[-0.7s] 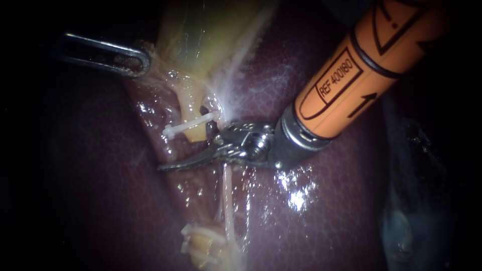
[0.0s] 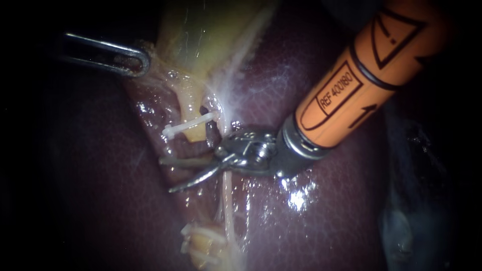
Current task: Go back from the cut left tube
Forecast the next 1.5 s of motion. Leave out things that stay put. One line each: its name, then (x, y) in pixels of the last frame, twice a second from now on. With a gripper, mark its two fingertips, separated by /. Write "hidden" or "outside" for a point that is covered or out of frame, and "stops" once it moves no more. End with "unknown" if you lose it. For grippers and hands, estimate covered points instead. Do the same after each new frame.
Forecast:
yellow-green gallbladder: (206, 47) (206, 47) (212, 49) (217, 51)
left gripper: (148, 65)/(147, 60) (148, 66)/(146, 61) (161, 72)/(159, 67) (175, 78)/(173, 73)
right gripper: (160, 160)/(169, 190) (218, 154)/(221, 202) (251, 143)/(253, 191) (284, 131)/(284, 181)

